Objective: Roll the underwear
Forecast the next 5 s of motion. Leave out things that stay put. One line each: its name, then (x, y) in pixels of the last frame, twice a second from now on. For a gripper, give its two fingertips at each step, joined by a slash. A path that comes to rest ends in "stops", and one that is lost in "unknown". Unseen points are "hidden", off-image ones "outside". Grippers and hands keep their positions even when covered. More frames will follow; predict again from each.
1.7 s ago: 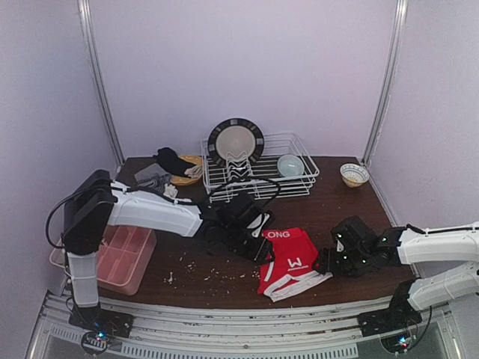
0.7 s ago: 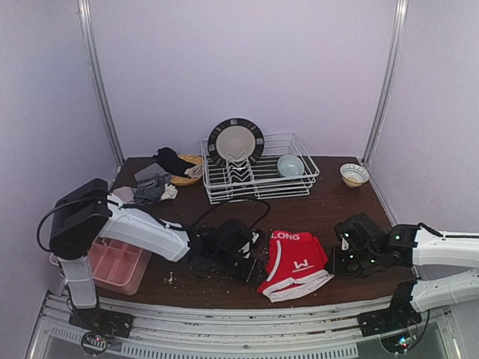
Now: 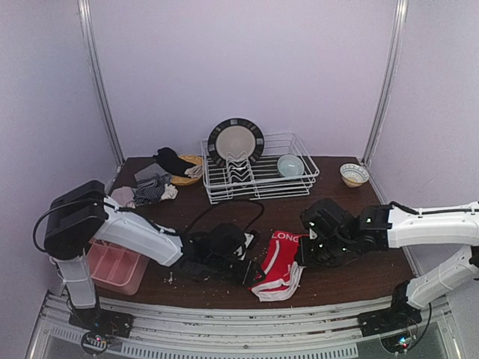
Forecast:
red and white underwear: (280, 266) (275, 268) (271, 268) (271, 268) (271, 268) (271, 268) (271, 268) (270, 266) (268, 265) (266, 266) (271, 260)
left gripper: (257, 283)/(265, 277) (253, 285)/(260, 278) (251, 286)/(257, 279) (248, 289)/(254, 282) (233, 292)/(239, 286) (239, 280)/(243, 276) (264, 277)/(270, 272) (263, 278)/(270, 272) (257, 279)/(263, 272) (254, 279)/(260, 273) (261, 264)/(267, 260)
right gripper: (297, 264)/(295, 259) (276, 266)/(274, 261) (257, 269)/(255, 265) (252, 275)/(250, 269) (245, 271)/(243, 265) (256, 253)/(252, 247) (292, 243)/(289, 237) (296, 244)/(294, 238) (281, 243)/(279, 237) (278, 243)/(275, 237) (295, 259)/(293, 254)

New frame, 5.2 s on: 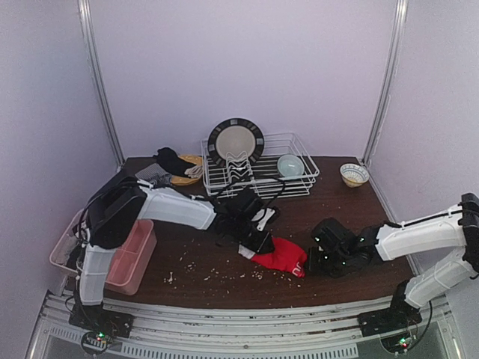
red and white underwear: (275, 254) (279, 251) (283, 252) (289, 264) (290, 266) (289, 266) (276, 271) (269, 274) (268, 280) (271, 284) (282, 282)
left gripper: (268, 253)/(274, 249) (257, 244)/(263, 239) (255, 253)/(261, 249) (275, 247)/(281, 243) (253, 244)/(258, 240) (218, 266)/(223, 262) (212, 274)/(216, 269) (210, 276)/(215, 271) (210, 276)/(215, 272) (212, 280)/(217, 275) (229, 297)/(240, 285)
right gripper: (306, 271)/(304, 266) (304, 243)/(301, 237) (302, 259)/(300, 254) (298, 281)/(294, 275) (285, 289)/(277, 280) (280, 303)/(271, 296) (257, 306)/(249, 297) (247, 310)/(238, 303) (250, 312)/(241, 305) (259, 316)/(251, 309) (279, 305)/(275, 301)

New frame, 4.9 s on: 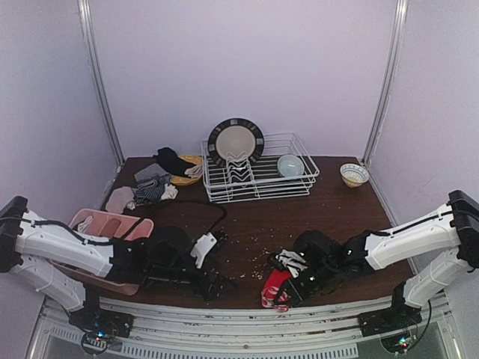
red and white underwear: (281, 283) (290, 280) (290, 280) (292, 280) (295, 279) (299, 271) (300, 267) (296, 264) (295, 261) (289, 256) (287, 255)
left gripper: (225, 295)/(237, 287) (263, 307)/(266, 270) (277, 312)/(287, 280) (282, 305)/(292, 280) (284, 297)/(293, 279) (287, 284)/(292, 280) (292, 278)/(297, 274) (288, 275)/(292, 272) (294, 275)/(298, 272) (287, 273)/(291, 270) (281, 261)/(285, 258)
right gripper: (278, 305)/(274, 301) (288, 303)/(284, 299) (290, 302)/(286, 298) (292, 299)/(288, 295) (296, 293)/(290, 290) (307, 290)/(303, 284) (310, 293)/(304, 286) (308, 286)/(303, 278) (311, 286)/(306, 277) (309, 285)/(304, 277) (297, 281)/(291, 273)

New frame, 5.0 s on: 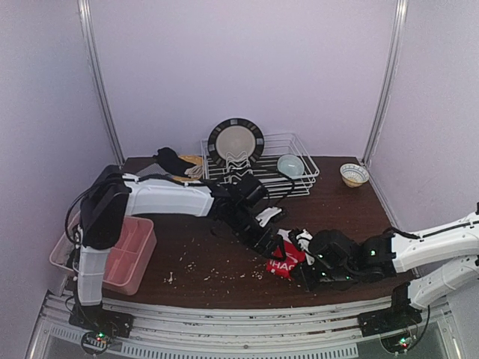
red and white underwear: (287, 255) (287, 254) (287, 254) (287, 254) (287, 253) (289, 251) (277, 285) (274, 299) stops
left gripper: (281, 260)/(285, 257) (247, 253)/(256, 248) (248, 270)/(264, 262) (283, 284)/(293, 271) (297, 282)/(296, 268) (299, 280)/(301, 267) (271, 300)/(275, 296) (266, 311)/(270, 309) (268, 311)/(272, 309) (269, 309)/(273, 307) (269, 307)/(273, 305)
right gripper: (297, 281)/(290, 273) (293, 272)/(287, 265) (294, 265)/(288, 260) (294, 260)/(289, 256) (293, 260)/(287, 255) (300, 262)/(294, 257) (302, 269)/(297, 263) (313, 268)/(308, 261) (317, 269)/(314, 261) (310, 279)/(310, 269) (294, 302)/(292, 294)

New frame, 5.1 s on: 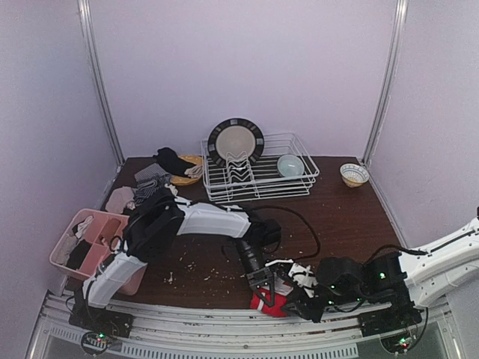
left gripper: (269, 306)/(273, 304) (268, 305)/(272, 302) (267, 303)/(271, 301) (264, 302)/(269, 298) (260, 301)/(266, 295) (255, 299)/(263, 292) (263, 294)/(270, 289) (263, 291)/(270, 286) (266, 289)/(273, 284) (266, 290)/(272, 286) (262, 297)/(269, 290)
right gripper: (286, 313)/(281, 307) (284, 311)/(279, 305) (282, 309)/(276, 303) (280, 307)/(275, 302) (279, 305)/(274, 300) (277, 303)/(273, 298) (277, 302)/(272, 298) (284, 300)/(280, 294) (281, 303)/(276, 296) (273, 303)/(266, 295) (272, 301)/(267, 293)

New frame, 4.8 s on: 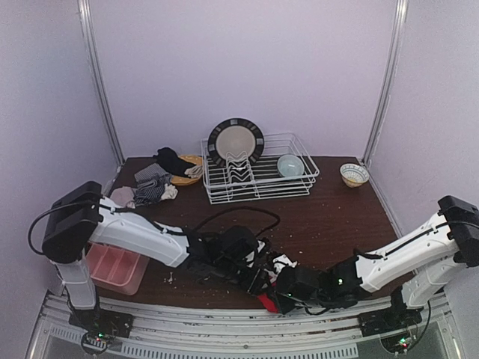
red and white underwear: (273, 292) (267, 289) (263, 288) (267, 286) (269, 286) (269, 286) (265, 285) (255, 282) (255, 280) stops
left gripper: (263, 294)/(271, 289) (258, 304)/(264, 292) (257, 307)/(262, 296) (265, 293)/(271, 285) (262, 292)/(274, 287) (263, 291)/(270, 283) (259, 289)/(266, 282) (249, 296)/(252, 288) (260, 291)/(263, 281) (255, 288)/(259, 281) (251, 286)/(255, 281)
right gripper: (274, 302)/(268, 294) (269, 297)/(263, 290) (267, 294)/(261, 287) (271, 293)/(267, 284) (274, 290)/(267, 283) (277, 288)/(272, 281) (274, 289)/(269, 282) (266, 286)/(261, 280) stops

